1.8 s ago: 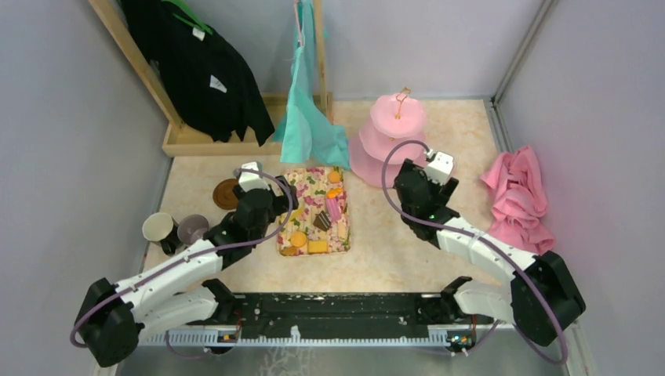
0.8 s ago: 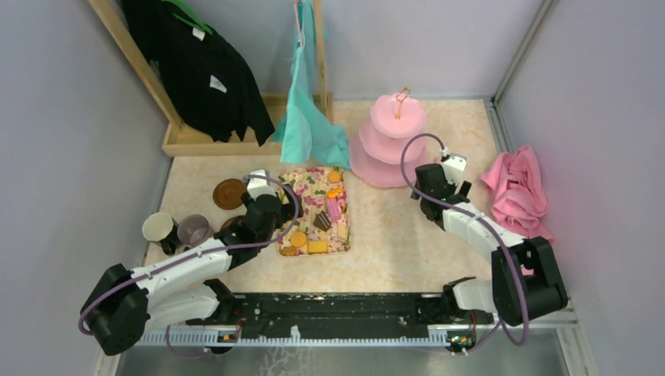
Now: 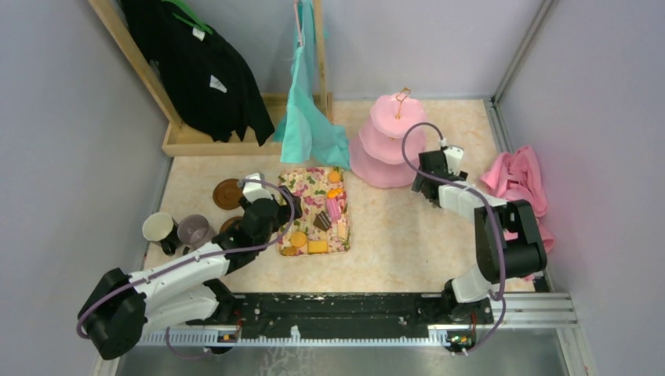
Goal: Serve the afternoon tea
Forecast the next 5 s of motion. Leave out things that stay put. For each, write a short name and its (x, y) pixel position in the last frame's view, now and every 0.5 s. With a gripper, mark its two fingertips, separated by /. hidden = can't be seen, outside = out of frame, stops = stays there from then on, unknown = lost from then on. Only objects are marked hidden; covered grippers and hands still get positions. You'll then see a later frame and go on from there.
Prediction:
pink serving tongs: (436, 191) (436, 191) hidden hidden hidden hidden hidden (384, 232) (372, 234) (369, 233) (365, 233)
robot's right gripper: (425, 187)/(449, 195) (429, 189)/(448, 196) (432, 197)/(438, 199) (420, 201)/(427, 202) (406, 220)/(412, 221) (388, 236)/(393, 235) (383, 239)/(390, 238) (380, 237)/(387, 236) (376, 239)/(383, 237) (376, 247)/(382, 245) (373, 243)/(378, 241)

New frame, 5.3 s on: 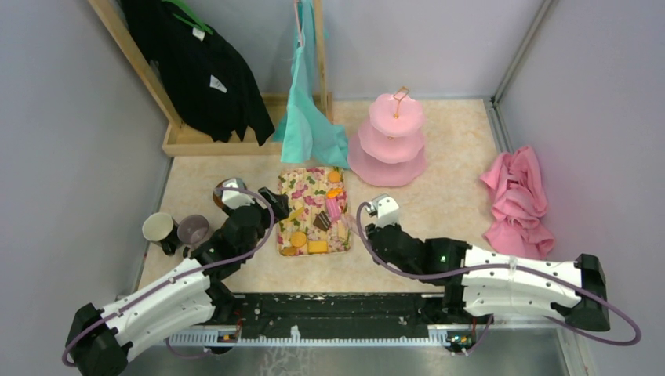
pink serving tongs: (363, 233) (351, 232) (344, 233) (342, 234) (350, 240) (346, 240) (340, 239) (338, 236) (336, 234) (337, 232) (341, 235)
robot's right gripper: (368, 241)/(373, 238) (351, 237)/(357, 233) (345, 237)/(352, 233) (346, 240)/(353, 235) (359, 257)/(366, 253) (354, 258)/(361, 253) (353, 258)/(360, 253) (351, 254)/(358, 249) (350, 254)/(355, 250) (349, 249)/(353, 246) (352, 248)/(357, 244)

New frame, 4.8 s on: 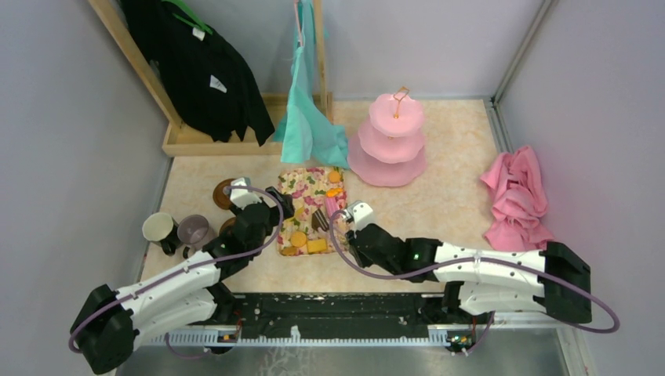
chocolate cake slice: (320, 220) (326, 225) (334, 229) (343, 223) (360, 206) (370, 187) (371, 179) (373, 176) (377, 176) (379, 172) (381, 170)
pink serving tongs: (339, 234) (346, 237) (354, 238) (363, 230) (379, 214) (387, 194) (387, 188) stops
robot's right gripper: (351, 248)/(355, 245) (355, 245)/(360, 241) (361, 240)/(366, 237) (368, 230)/(373, 227) (380, 215)/(386, 212) (385, 192)/(392, 191) (383, 178)/(389, 177) (384, 173)/(390, 173) stops

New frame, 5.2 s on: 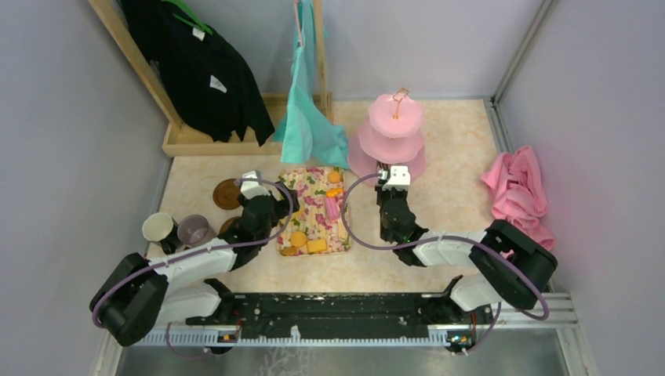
pink serving tongs: (388, 187) (386, 186) (386, 185) (385, 188) (383, 196) (377, 213) (374, 219) stops
robot's right gripper: (387, 174)/(392, 174) (385, 179)/(390, 180) (384, 183)/(391, 183) (383, 183)/(390, 183) (381, 190)/(387, 189) (375, 210)/(380, 209) (373, 238)/(380, 238) (364, 240)/(385, 239) (353, 215)/(377, 213) (365, 227)/(389, 223) (364, 236)/(388, 231)

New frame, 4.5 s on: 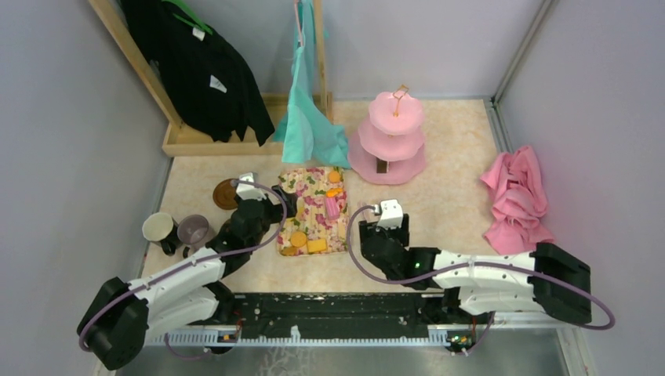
pink serving tongs: (373, 220) (373, 220) (373, 220) (373, 220) (374, 220) (375, 219) (368, 220) (359, 221) (349, 218) (344, 216) (341, 216)
robot's right gripper: (365, 227)/(390, 223) (364, 236)/(388, 231) (365, 235)/(389, 230) (363, 232)/(383, 228) (369, 230)/(380, 228) (369, 227)/(378, 225) (363, 232)/(372, 230) (353, 237)/(362, 234) (344, 234)/(353, 231) (340, 233)/(350, 230) (339, 235)/(349, 232)

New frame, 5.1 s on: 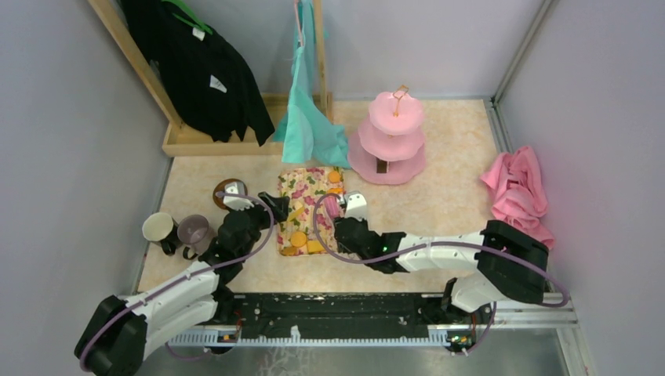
pink cake slice: (332, 207) (332, 208) (331, 209) (329, 210) (329, 210) (330, 208) (334, 206) (358, 204) (378, 203) hidden hidden
pink serving tongs: (340, 216) (338, 218) (337, 220) (335, 220) (334, 220) (336, 220) (340, 219) (363, 218) (383, 217) hidden hidden
robot's right gripper: (337, 235)/(348, 231) (337, 237)/(347, 234) (334, 240)/(345, 236) (334, 240)/(346, 237) (335, 239)/(344, 237) (337, 236)/(345, 234) (341, 234)/(348, 232) (357, 228)/(364, 227) (387, 224)/(394, 224) (413, 210)/(421, 212) (416, 194)/(423, 196)

